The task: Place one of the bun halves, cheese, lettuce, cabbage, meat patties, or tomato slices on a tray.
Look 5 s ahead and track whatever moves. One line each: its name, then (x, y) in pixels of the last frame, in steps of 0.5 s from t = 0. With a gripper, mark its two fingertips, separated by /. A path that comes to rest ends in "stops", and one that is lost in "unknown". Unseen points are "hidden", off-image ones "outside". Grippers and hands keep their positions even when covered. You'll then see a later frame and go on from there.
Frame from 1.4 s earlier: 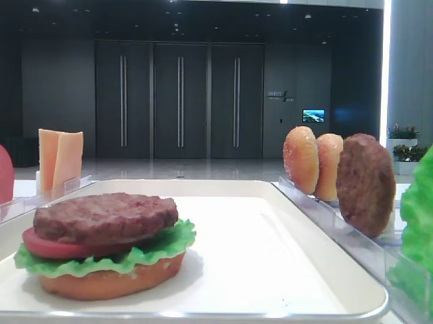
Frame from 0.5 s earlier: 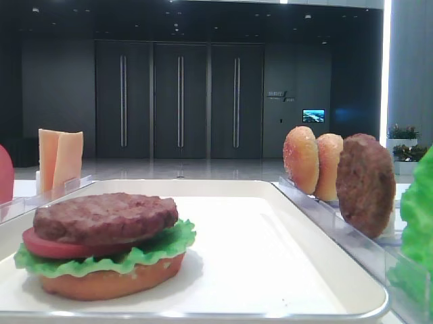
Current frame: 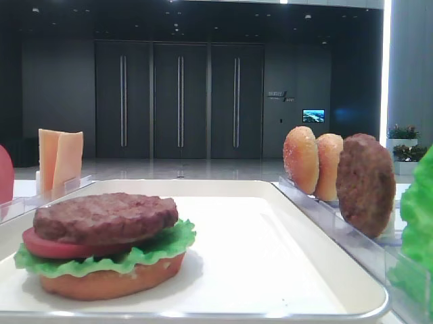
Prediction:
robot's left gripper: outside outside outside outside outside (69, 107)/(113, 108) (57, 114)/(102, 118) (43, 130)/(87, 135) (58, 140)/(101, 142) (60, 131)/(102, 134) (63, 141)/(100, 144)

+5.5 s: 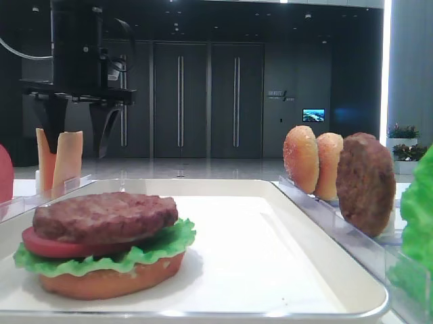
pale orange cheese slice: (68, 163) (67, 161) (66, 159) (66, 157) (74, 105) (41, 53) hidden (10, 54) (38, 62) (66, 70) (76, 84)
robot's left gripper: (59, 158)/(96, 162) (55, 155)/(90, 161) (65, 157)/(77, 159) (68, 150)/(70, 150) (90, 94)/(91, 94) (40, 43)/(42, 43) outside (38, 4)/(41, 2) (131, 14)/(133, 11) (78, 41)/(80, 37) (62, 68)/(64, 65)

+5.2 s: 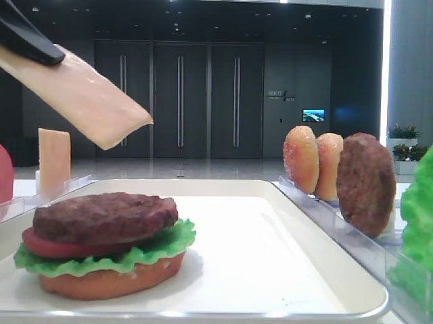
pale orange cheese slice: (73, 93) (73, 91) (82, 72) (90, 92) (91, 126) (84, 150) (83, 153) (75, 176) (64, 195) (61, 199) (63, 195)
robot's left gripper: (61, 75)/(63, 71) (63, 74)/(64, 70) (73, 50)/(74, 46) (84, 72)/(86, 69) (84, 110)/(85, 106) (80, 132)/(81, 128) (80, 136)/(81, 132) (65, 164)/(91, 108) (35, 200)/(77, 134) (36, 203)/(82, 134) (47, 187)/(92, 122)

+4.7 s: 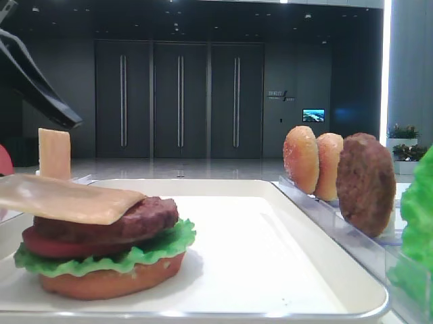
pale orange cheese slice: (61, 198) (65, 193) (60, 201) (60, 197) (58, 199) (57, 199) (79, 192) (82, 202) stops
robot's left gripper: (37, 202)/(83, 134) (45, 188)/(91, 123) (27, 204)/(79, 141) (29, 191)/(82, 131) (16, 196)/(73, 138) (11, 189)/(68, 135) (39, 177)/(98, 131) (12, 180)/(74, 141) outside/(24, 96) outside outside

